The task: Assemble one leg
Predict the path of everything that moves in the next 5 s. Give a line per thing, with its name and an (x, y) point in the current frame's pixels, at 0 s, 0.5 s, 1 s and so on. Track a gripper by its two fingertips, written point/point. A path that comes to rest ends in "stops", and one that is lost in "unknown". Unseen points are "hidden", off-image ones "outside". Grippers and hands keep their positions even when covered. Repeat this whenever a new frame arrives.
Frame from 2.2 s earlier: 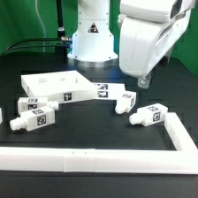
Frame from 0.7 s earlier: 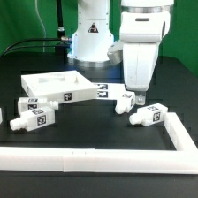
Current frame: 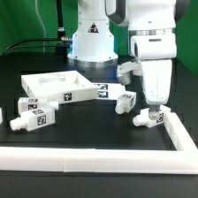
white table leg with tags: (153, 116) (153, 116) (153, 116) (154, 116) (156, 115) (158, 113) (158, 98) (158, 92) (159, 92) (158, 93) (158, 93)
gripper: (153, 118)/(149, 108) (153, 118)/(149, 108) (156, 117)/(153, 108) (165, 115)/(163, 105) (153, 121)/(153, 111) (150, 122)/(150, 115) (151, 104)/(153, 100) (150, 89)/(152, 86) (150, 94)/(155, 91) (149, 98)/(155, 93) (144, 83)/(160, 78)

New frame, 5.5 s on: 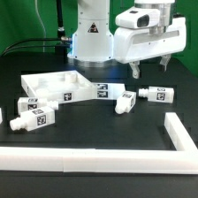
white table leg with tags: (126, 102) (126, 102) (125, 103) (125, 105) (124, 105) (120, 103) (118, 97) (117, 95) stops
gripper: (140, 77)/(159, 72) (119, 84)/(143, 81) (111, 89)/(135, 86) (111, 100)/(139, 99) (108, 103)/(135, 102) (114, 102)/(125, 101) (109, 93)/(120, 92) (107, 93)/(122, 92) (90, 72)/(116, 70) (84, 72)/(110, 69) (54, 72)/(80, 68)

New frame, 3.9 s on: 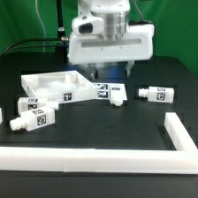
white square tabletop: (58, 87) (58, 87) (58, 87) (58, 87) (58, 87) (58, 87) (59, 85) (68, 77) (82, 70) (86, 82) (92, 93)
gripper: (96, 77)/(121, 75) (84, 72)/(110, 69) (64, 75)/(90, 71) (24, 77)/(50, 73) (18, 83)/(44, 79) (12, 92)/(37, 88) (23, 91)/(27, 90) (32, 77)/(35, 76) (47, 70)/(49, 70) (48, 79)/(50, 78) (50, 83)/(53, 83)

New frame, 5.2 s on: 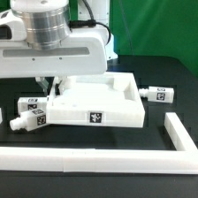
white square tabletop: (95, 100) (102, 113) (116, 125) (131, 132) stops
gripper: (51, 94)/(54, 94) (51, 98)/(54, 98) (74, 125)/(77, 125) (87, 134)/(90, 134) (80, 132)/(95, 132) (63, 97)/(96, 103) (63, 97)/(96, 103) (46, 85)/(65, 97) (44, 84)/(59, 97) (34, 84)/(40, 96) (36, 83)/(33, 93)

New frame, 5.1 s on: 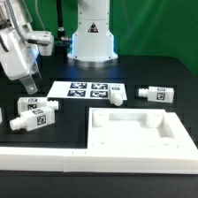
white table leg with tags: (37, 105) (37, 105) (38, 105) (41, 105) (43, 105) (43, 105) (43, 105) (43, 106) (48, 99) (60, 82) (91, 83)
gripper: (36, 82)/(33, 91) (33, 80)/(30, 90) (18, 85)/(13, 96) (23, 90)/(18, 102) (25, 94)/(21, 106) (28, 94)/(25, 107) (28, 100)/(25, 113) (27, 104)/(26, 110) (27, 104)/(26, 110) (42, 81)/(42, 85) (64, 76)/(66, 79)

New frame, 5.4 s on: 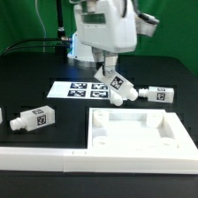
white table leg with tags: (116, 84) (131, 86) (140, 88) (127, 87) (138, 90) (141, 96) (149, 99) (160, 100) (164, 105) (167, 114) (179, 117)
gripper: (98, 71)/(103, 74) (118, 71)/(127, 73) (134, 75)/(146, 76) (114, 71)/(131, 72) (129, 75)/(146, 76) (147, 76)/(164, 77) (148, 89)/(164, 91) (160, 93)/(177, 94) (154, 82)/(173, 84) (167, 96)/(185, 97) (174, 99)/(193, 100)

